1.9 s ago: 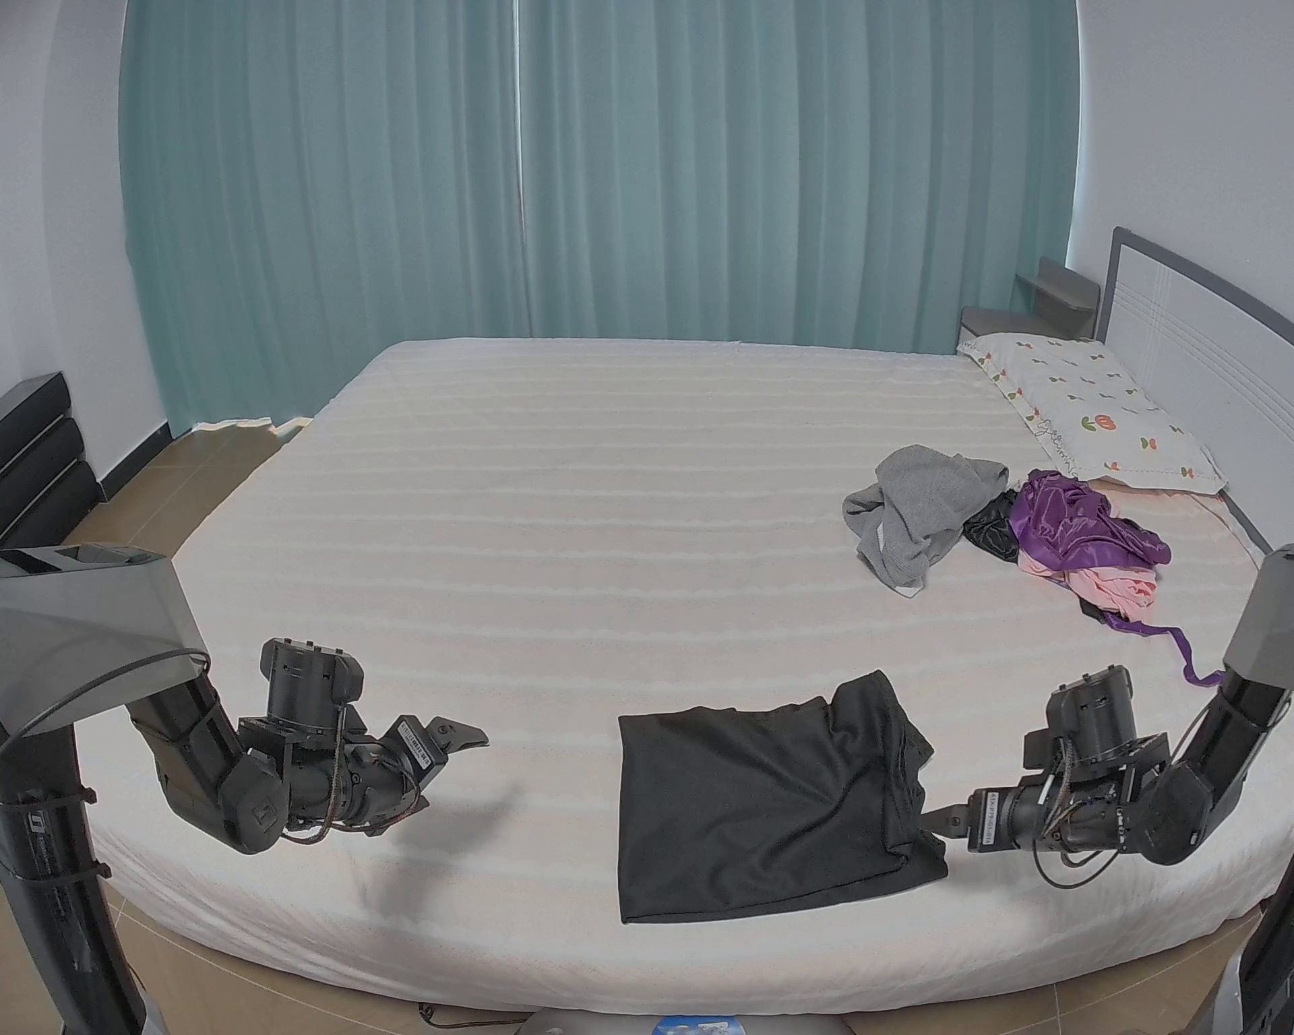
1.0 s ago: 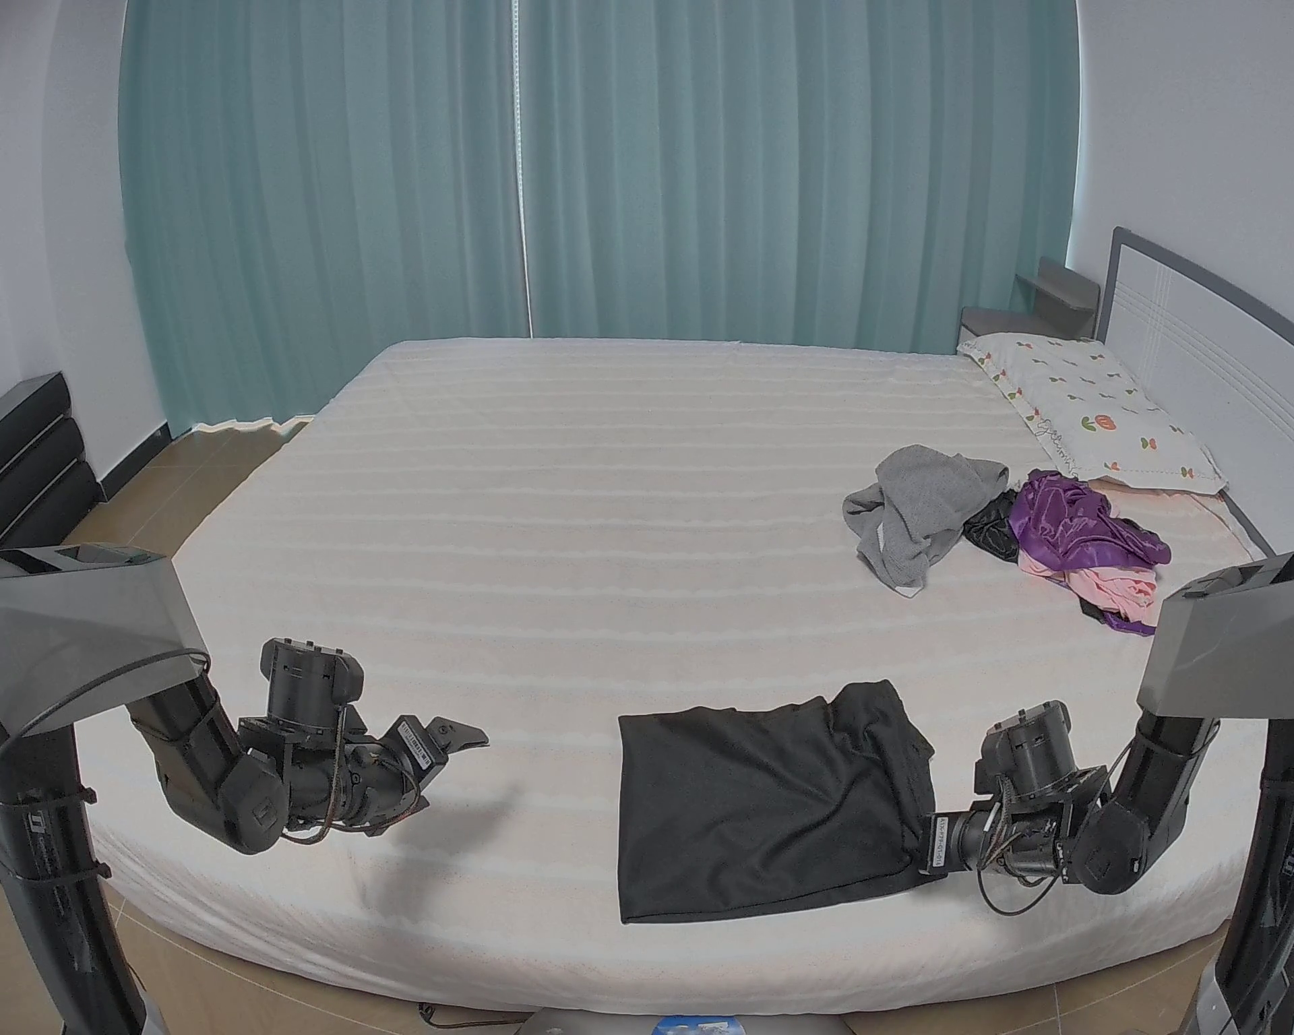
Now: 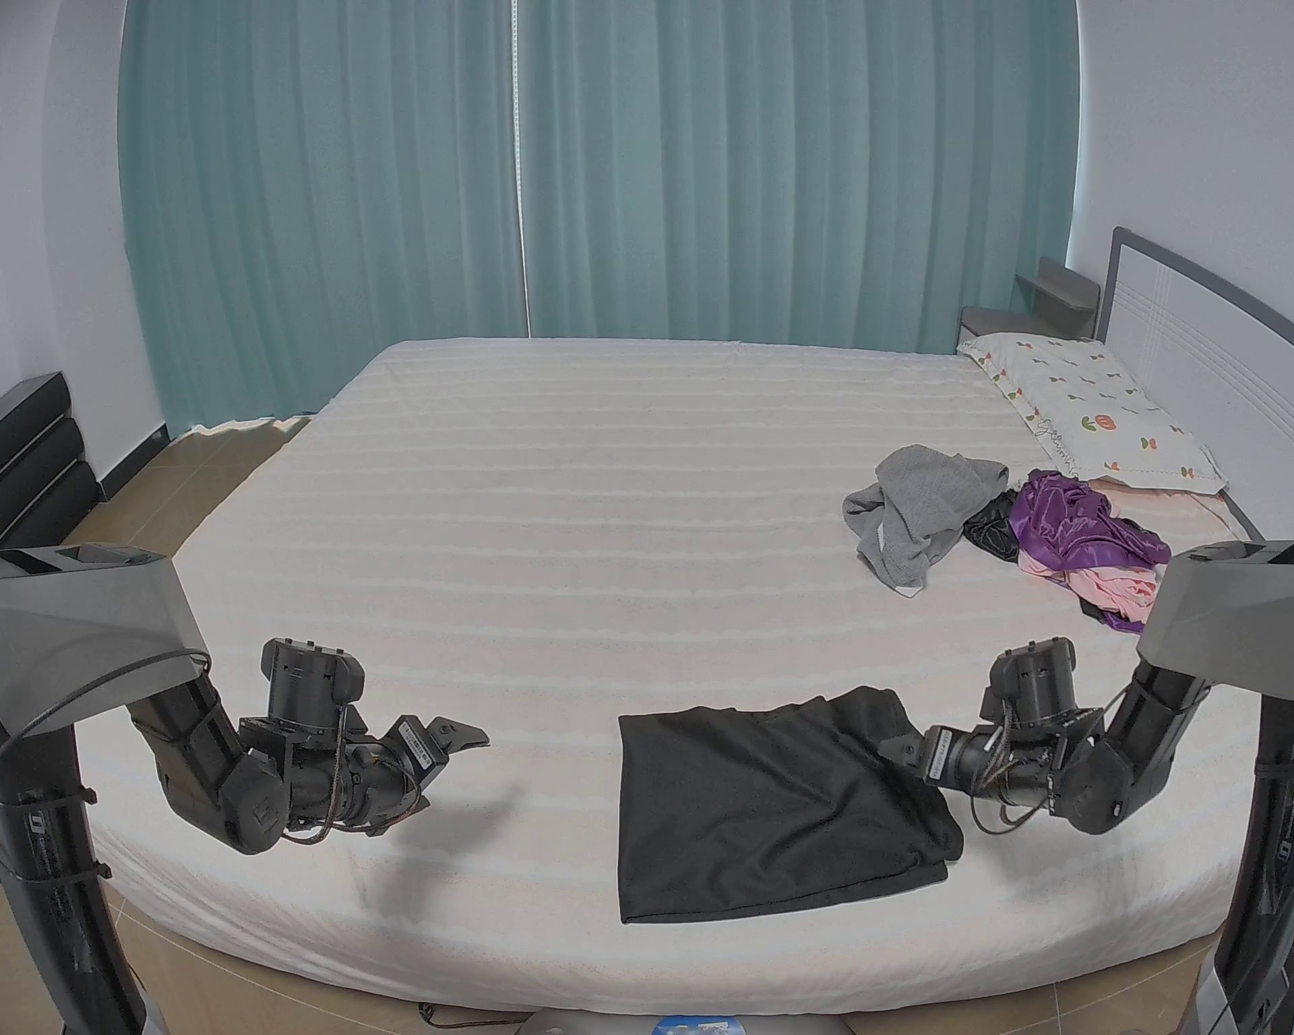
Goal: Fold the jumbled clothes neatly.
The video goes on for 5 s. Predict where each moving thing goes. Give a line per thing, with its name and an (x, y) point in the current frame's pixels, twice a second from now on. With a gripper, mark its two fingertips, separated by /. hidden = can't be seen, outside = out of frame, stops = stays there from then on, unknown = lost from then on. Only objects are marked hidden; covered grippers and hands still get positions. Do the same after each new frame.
black garment: (782, 807) (782, 807) (782, 807) (783, 806) (786, 806) (788, 805) (786, 805) (782, 799) (782, 799) (780, 790) (776, 772)
robot's left gripper: (427, 801)/(485, 741) (442, 809)/(506, 754) (450, 806)/(515, 751) (506, 760)/(575, 708) (583, 736)/(659, 694) (621, 743)/(694, 711) (634, 722)/(639, 720) (616, 722)/(621, 719) (583, 738)/(657, 696) (564, 722)/(635, 669) (549, 705)/(617, 650)
robot's right gripper: (885, 749)/(958, 767) (864, 672)/(915, 718) (875, 688)/(894, 707) (905, 688)/(908, 691) (916, 690)/(919, 693) (914, 693)/(916, 696) (914, 693)/(917, 696) (915, 687)/(918, 690) (898, 675)/(942, 721) (915, 778)/(969, 809) (905, 787)/(960, 814)

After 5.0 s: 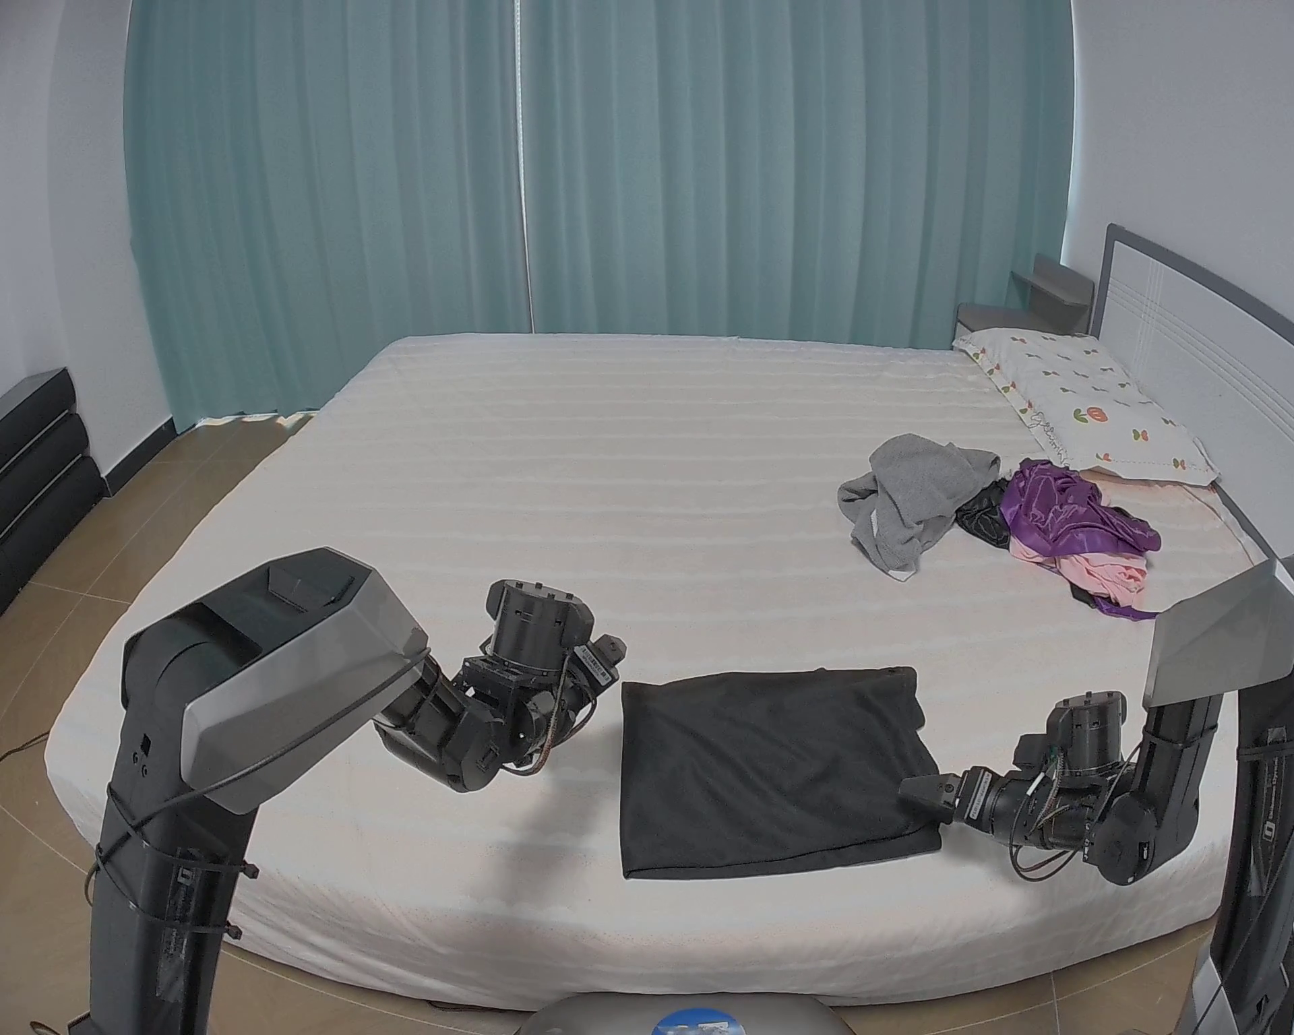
robot's right gripper: (905, 787)/(960, 814) (941, 803)/(947, 806) (961, 806)/(964, 807) (930, 779)/(982, 799) (904, 662)/(950, 702) (881, 647)/(923, 688) (907, 660)/(910, 663) (927, 657)/(929, 660) (927, 666)/(929, 669) (914, 666)/(941, 694) (920, 737)/(966, 777)

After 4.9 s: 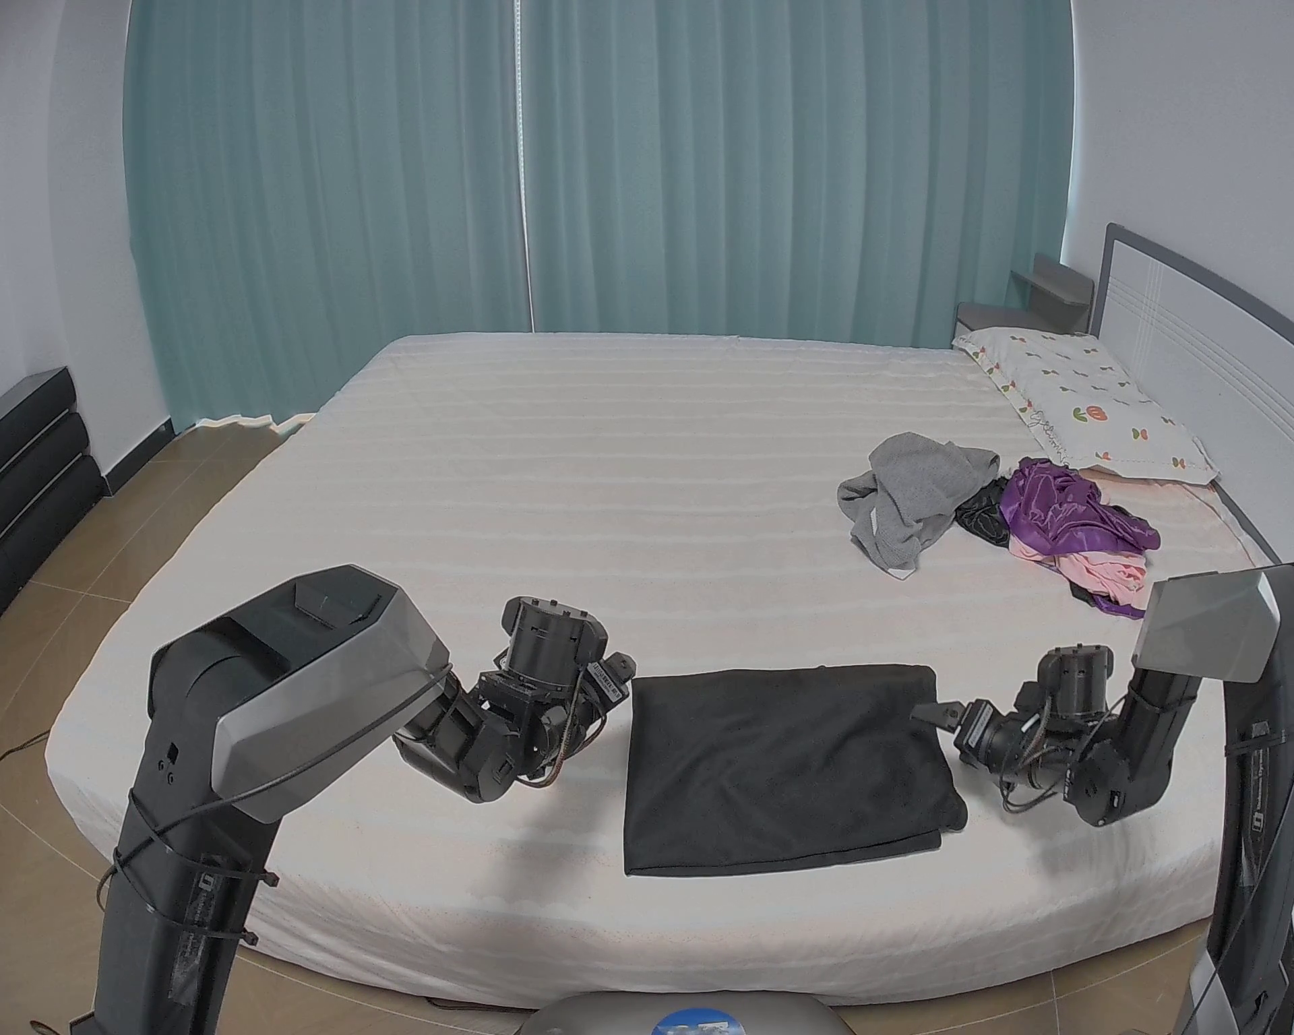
black garment: (791, 770) (791, 770) (791, 770) (795, 770) (795, 770) (738, 774) (733, 776) (729, 778) stops
robot's left gripper: (557, 718)/(626, 666) (557, 718)/(626, 667) (557, 719)/(627, 668) (557, 719)/(627, 668) (558, 717)/(626, 664) (548, 717)/(618, 663) (512, 738)/(590, 699) (549, 775)/(632, 745) (548, 773)/(625, 745) (582, 759)/(587, 758) (578, 758)/(584, 756)
robot's right gripper: (917, 712)/(963, 754) (924, 783)/(966, 803) (963, 809)/(966, 810) (965, 811)/(979, 814) (951, 750)/(997, 785) (954, 719)/(994, 763) (951, 724)/(992, 768) stops

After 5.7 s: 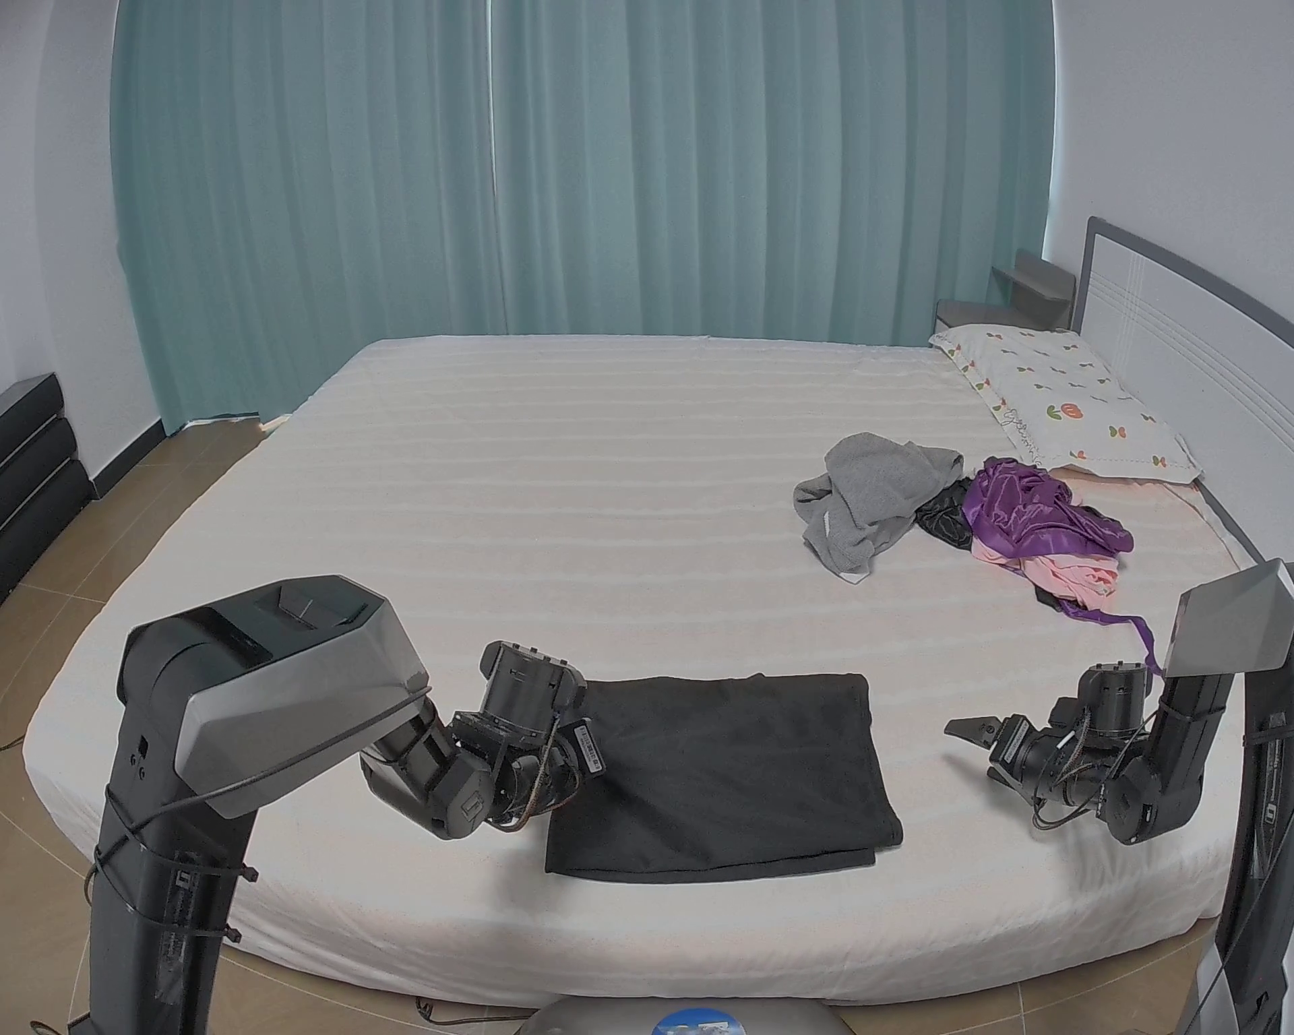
robot's left gripper: (567, 755)/(572, 753) (561, 756)/(566, 754) (556, 755)/(562, 754) (555, 757)/(560, 755) (548, 761)/(554, 759) (533, 774)/(568, 763) (505, 778)/(588, 748) (499, 736)/(576, 693) (424, 666)/(507, 612) (264, 560)/(355, 494) (85, 586)/(165, 531)
robot's right gripper: (948, 728)/(990, 771) (948, 728)/(990, 771) (948, 728)/(990, 771) (949, 728)/(990, 771) (948, 729)/(990, 772) (948, 730)/(990, 772) (948, 730)/(990, 772) (948, 730)/(990, 772) (967, 689)/(1014, 734) (1070, 584)/(1117, 628) (1176, 687)/(1221, 692)

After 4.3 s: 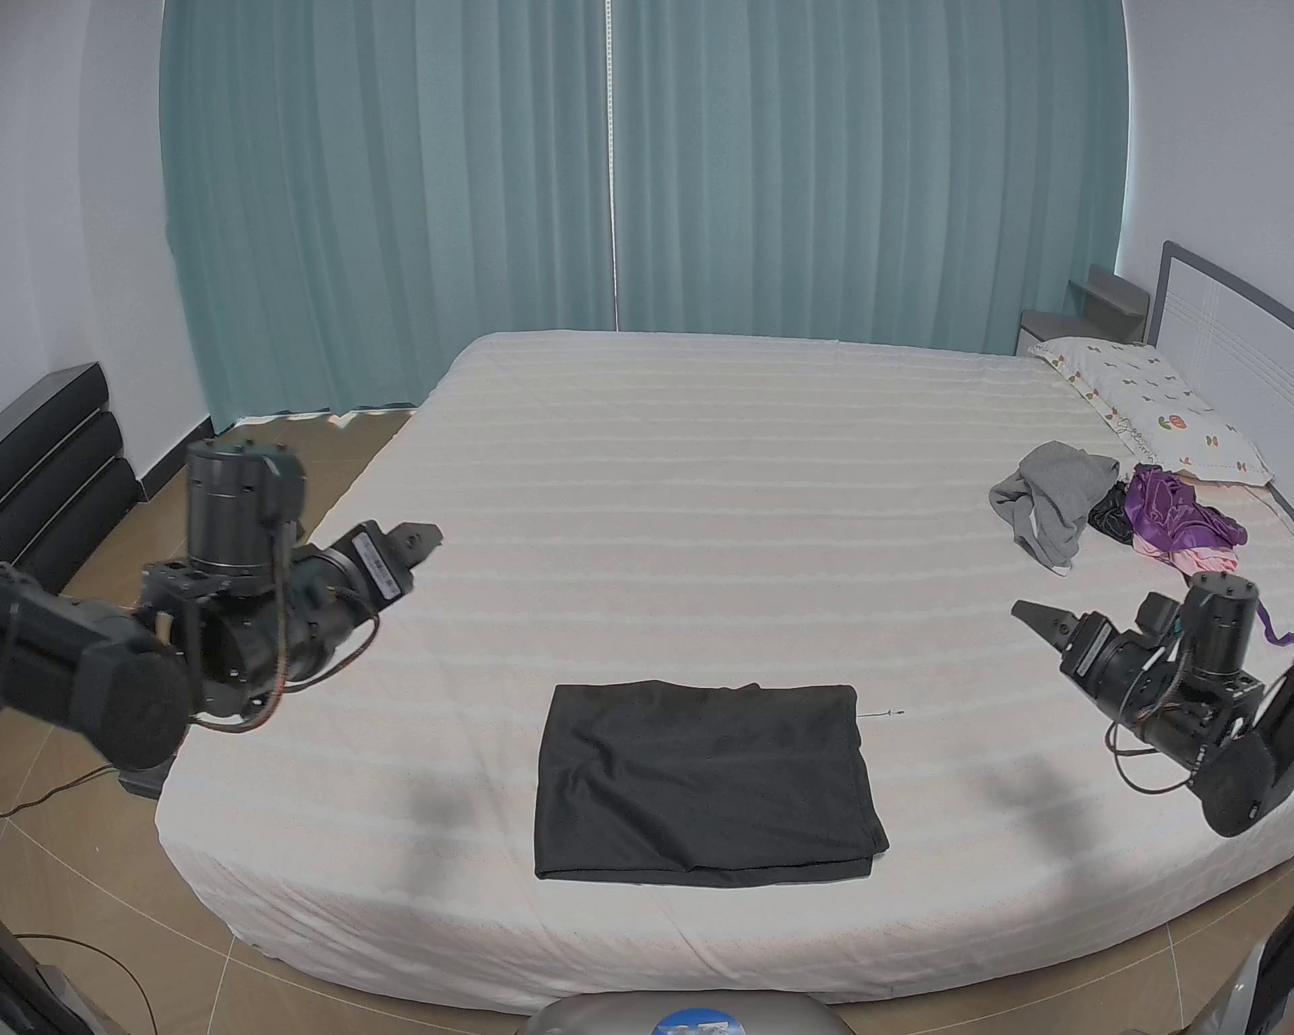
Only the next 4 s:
robot's left gripper: (341, 600)/(430, 538) (150, 561)/(235, 498) outside/(56, 623) outside outside outside/(78, 850) (44, 847)/(128, 890) (55, 859)/(142, 902) (63, 861)/(154, 912)
robot's right gripper: (1019, 608)/(1066, 656) (1147, 608)/(1190, 636) (1190, 809)/(1246, 769) (1243, 863)/outside outside (1242, 843)/outside (1248, 837)/outside (1235, 850)/outside (1219, 866)/(1287, 823)

